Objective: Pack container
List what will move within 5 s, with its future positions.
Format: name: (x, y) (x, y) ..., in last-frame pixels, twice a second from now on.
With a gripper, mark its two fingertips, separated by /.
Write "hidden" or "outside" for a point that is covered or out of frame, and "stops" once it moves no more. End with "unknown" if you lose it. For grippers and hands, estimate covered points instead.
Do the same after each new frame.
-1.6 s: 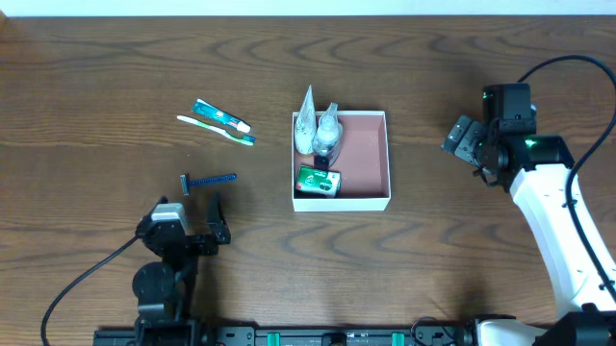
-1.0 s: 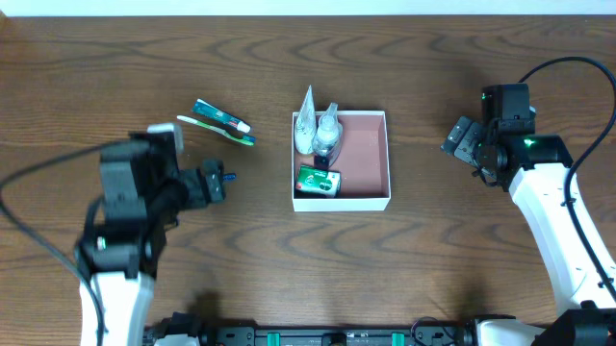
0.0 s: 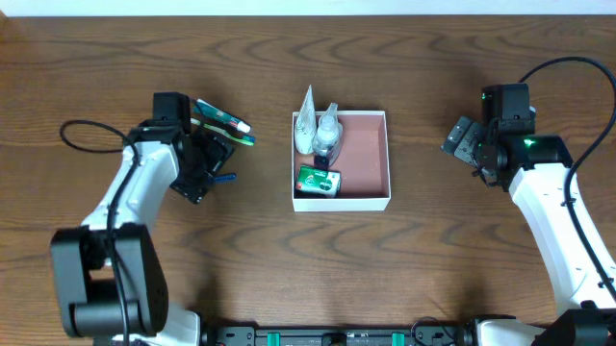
blue razor: (208, 181) (207, 182) (207, 183) (207, 182) (210, 171) (213, 160) hidden hidden hidden hidden hidden
robot's left gripper: (205, 185)/(227, 154) (204, 191)/(213, 166) (205, 195)/(212, 172) (208, 186)/(210, 183) (214, 188)/(215, 187) (216, 155)/(217, 154) (307, 143)/(309, 144) (356, 156)/(358, 157) (353, 153)/(354, 154) stops

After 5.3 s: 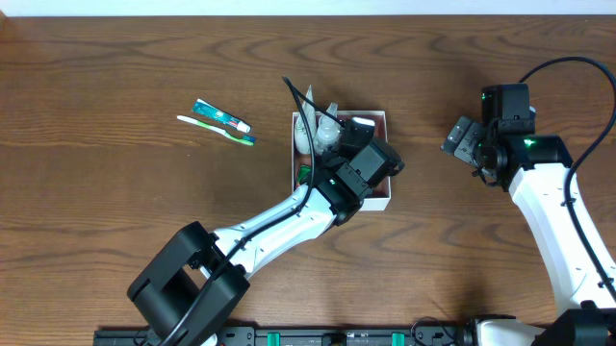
green and white toothbrush: (217, 130) (217, 130) (217, 130) (217, 130) (217, 130) (217, 130) (216, 130) (215, 131) (214, 133) (220, 131) (263, 111)
robot's left gripper: (345, 153)/(357, 155) (345, 151)/(357, 153) (261, 129)/(284, 129) (190, 99)/(209, 91) (208, 129)/(224, 122) (212, 136)/(228, 129) (214, 136)/(230, 129) (218, 140)/(233, 133) (224, 145)/(225, 144) (216, 137)/(217, 137) (275, 131)/(275, 132)

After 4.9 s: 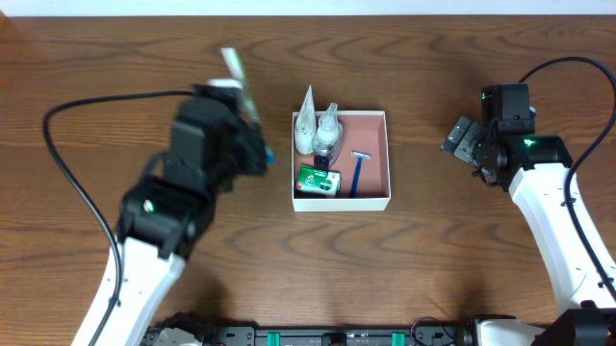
green and white toothbrush: (248, 107) (352, 136) (361, 140) (362, 141) hidden hidden (346, 164) stops
robot's left gripper: (258, 125)/(259, 125) (349, 163)/(350, 163) (358, 162)/(359, 163) (358, 166)/(359, 166) (353, 163)/(364, 168) (342, 151)/(355, 156) (231, 120)/(254, 119) (222, 128)/(240, 125) (232, 137)/(249, 134) (226, 135)/(242, 130) (226, 139)/(242, 135)

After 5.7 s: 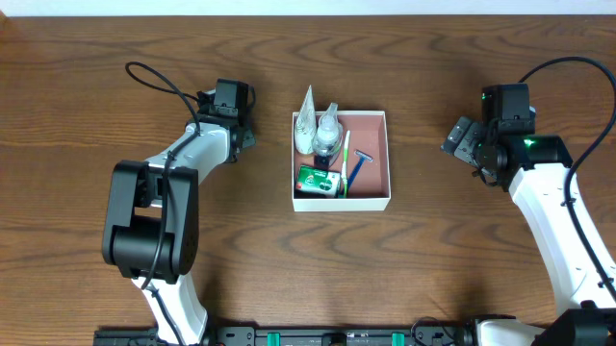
teal toothpaste tube: hidden hidden (206, 74) (315, 91) (379, 131) (372, 138) (372, 149) hidden hidden (374, 170) (374, 170)
robot's left gripper: (225, 137)/(230, 136) (224, 140)/(228, 139) (216, 109)/(221, 108) (311, 134)/(316, 135) (367, 172)/(373, 174) (365, 175)/(369, 176) (360, 177)/(370, 179) (360, 173)/(375, 175) (351, 151)/(372, 156) (249, 166)/(309, 187) (183, 210)/(244, 230)

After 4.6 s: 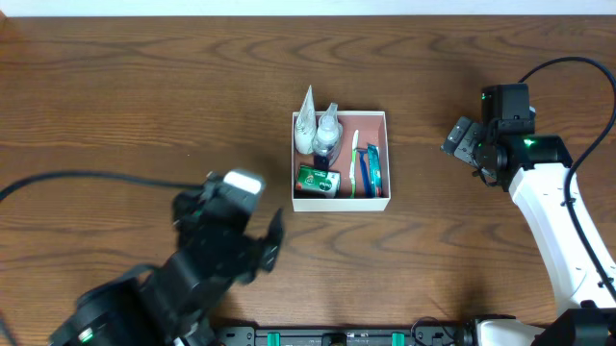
robot's left gripper: (228, 182)/(287, 206) (176, 210)/(237, 222) (156, 187)/(205, 172) (149, 195)/(193, 180) (142, 203)/(188, 187) stops
robot's right gripper: (459, 139)/(502, 165) (459, 139)/(502, 165) (459, 139)/(502, 165) (459, 139)/(502, 165) (459, 139)/(502, 165) (459, 139)/(502, 165) (459, 139)/(502, 165) (493, 117)/(542, 146) (472, 168)/(529, 169) (452, 189)/(504, 186) (448, 194)/(499, 191)

